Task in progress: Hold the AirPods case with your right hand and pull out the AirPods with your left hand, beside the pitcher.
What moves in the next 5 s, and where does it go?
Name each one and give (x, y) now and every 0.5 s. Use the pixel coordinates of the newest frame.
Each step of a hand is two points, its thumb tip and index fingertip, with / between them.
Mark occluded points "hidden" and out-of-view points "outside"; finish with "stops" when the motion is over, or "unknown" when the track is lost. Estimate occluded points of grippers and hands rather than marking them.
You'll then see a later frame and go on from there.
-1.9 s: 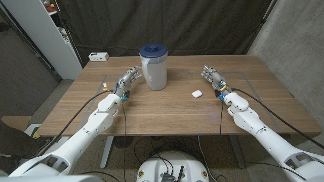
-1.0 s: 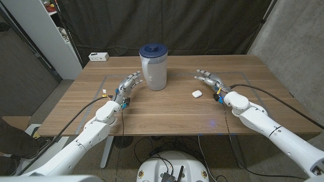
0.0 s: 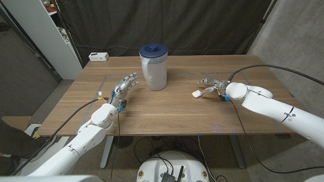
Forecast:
right robot hand: (201, 93)/(198, 82) (202, 95)/(198, 86) (202, 96)/(197, 89) (201, 96)/(195, 89) (200, 95)/(194, 90) (200, 95)/(193, 88) (201, 97)/(195, 87) (201, 98)/(197, 87) stops

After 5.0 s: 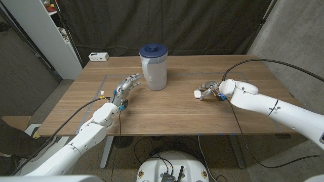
white AirPods case: (198, 94) (197, 95) (197, 94) (197, 93) (196, 88) (195, 84) (195, 82) (198, 81) (202, 79) (208, 79) (214, 79)
left robot hand: (140, 83)/(139, 74) (140, 83)/(139, 74) (141, 83)/(139, 74) (141, 83)/(140, 74) (140, 81)/(140, 73) (136, 78)/(137, 74) (135, 79)/(137, 77) (143, 81)/(146, 78) (154, 81)/(158, 79) (165, 82)/(170, 80) (177, 82)/(181, 80)
right robot hand: (200, 99)/(198, 89) (199, 99)/(198, 90) (198, 99)/(198, 89) (198, 97)/(197, 88) (196, 93)/(197, 84) (195, 89)/(197, 79) (195, 88)/(197, 77) (197, 86)/(200, 76) (201, 85)/(204, 74) (206, 85)/(210, 74) (212, 85)/(216, 74)

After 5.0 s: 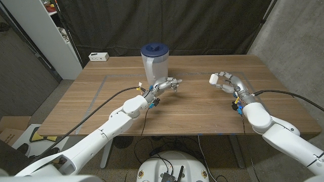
white AirPods case: (214, 79) (217, 79) (218, 79) (217, 79) (216, 79) (213, 78) (213, 77) (213, 77) (213, 78) (209, 79) (206, 78)
left robot hand: (177, 82)/(181, 80) (189, 80)/(193, 80) (198, 77)/(202, 76) (203, 75)/(208, 74) (208, 75)/(212, 74) (211, 76)/(212, 75) (212, 76)/(211, 76) (212, 76)/(211, 75) (213, 76)/(212, 75) (210, 77)/(208, 74) (207, 78)/(205, 73)

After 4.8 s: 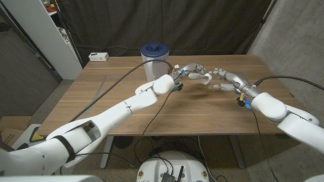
left robot hand: (208, 78)/(205, 74) (206, 77)/(204, 73) (205, 76)/(203, 72) (206, 75)/(204, 70) (206, 75)/(205, 70) (205, 75)/(205, 70) (206, 75)/(205, 70) (206, 74)/(206, 70) (206, 73)/(207, 69) stops
right robot hand: (209, 87)/(209, 73) (211, 85)/(210, 73) (213, 82)/(211, 72) (213, 82)/(211, 72) (211, 81)/(208, 71) (209, 79)/(206, 71) stops

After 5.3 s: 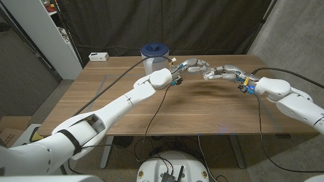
white AirPods case: (209, 74) (209, 74) (210, 74) (210, 74) (211, 73) (212, 72) stops
right robot hand: (209, 78)/(209, 70) (209, 77)/(209, 70) (210, 77)/(209, 70) (211, 77)/(210, 70) (211, 76)/(212, 70) (212, 75)/(213, 69) stops

